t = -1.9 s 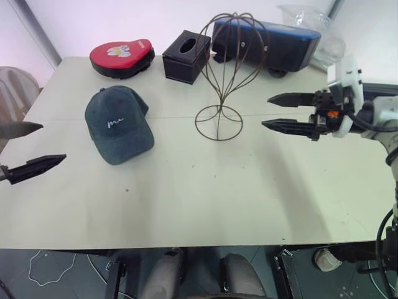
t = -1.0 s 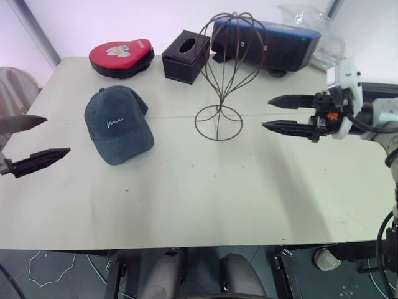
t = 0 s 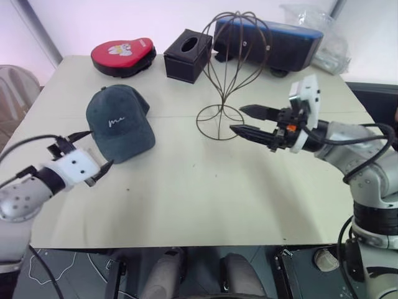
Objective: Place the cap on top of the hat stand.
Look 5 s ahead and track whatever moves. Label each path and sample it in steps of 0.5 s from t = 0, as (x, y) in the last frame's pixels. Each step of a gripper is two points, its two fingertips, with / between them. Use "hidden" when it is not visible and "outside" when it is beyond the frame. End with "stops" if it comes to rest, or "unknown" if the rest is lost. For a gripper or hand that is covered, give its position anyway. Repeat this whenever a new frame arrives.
dark teal baseball cap: (119, 125) (119, 125) (119, 125) (119, 125) (119, 125) (118, 126) (120, 122) (119, 112) (118, 90) (115, 59) (133, 38)
left gripper: (93, 131)/(114, 161) (108, 153)/(124, 177) (113, 149)/(127, 171) (115, 144)/(128, 165) (109, 141)/(123, 162) (108, 147)/(116, 162) (110, 150)/(113, 156) (107, 138)/(110, 143) (110, 114)/(114, 118) (120, 78)/(125, 83) (138, 54)/(143, 59)
right gripper: (239, 109)/(229, 126) (236, 118)/(228, 135) (237, 119)/(229, 137) (239, 119)/(230, 136) (239, 118)/(230, 136) (239, 116)/(230, 134) (240, 115)/(230, 134) (240, 114)/(231, 133) (241, 113)/(231, 131) (241, 109)/(231, 128) (273, 79)/(258, 99)

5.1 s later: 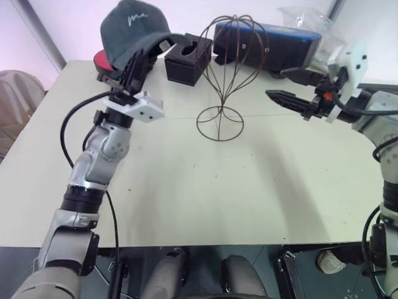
dark teal baseball cap: (138, 34) (158, 6) (185, 2) (212, 5) (240, 8) (240, 30) (237, 48) (235, 58) (233, 64) (233, 64) (232, 60)
left gripper: (142, 49)/(147, 55) (160, 11)/(166, 15) (185, 3)/(191, 5) (211, 10)/(216, 15) (238, 17)/(241, 24) (235, 51)/(237, 57) (223, 80)/(223, 86) (216, 94)/(215, 100) (210, 104)/(210, 111) (207, 110)/(213, 129) (181, 109)/(195, 137)
right gripper: (280, 72)/(265, 92) (287, 67)/(271, 88) (297, 65)/(282, 86) (318, 63)/(301, 84) (340, 60)/(321, 81) (340, 63)/(322, 84) (338, 68)/(320, 89) (335, 69)/(318, 90) (333, 69)/(315, 90) (333, 68)/(316, 89) (326, 76)/(310, 98)

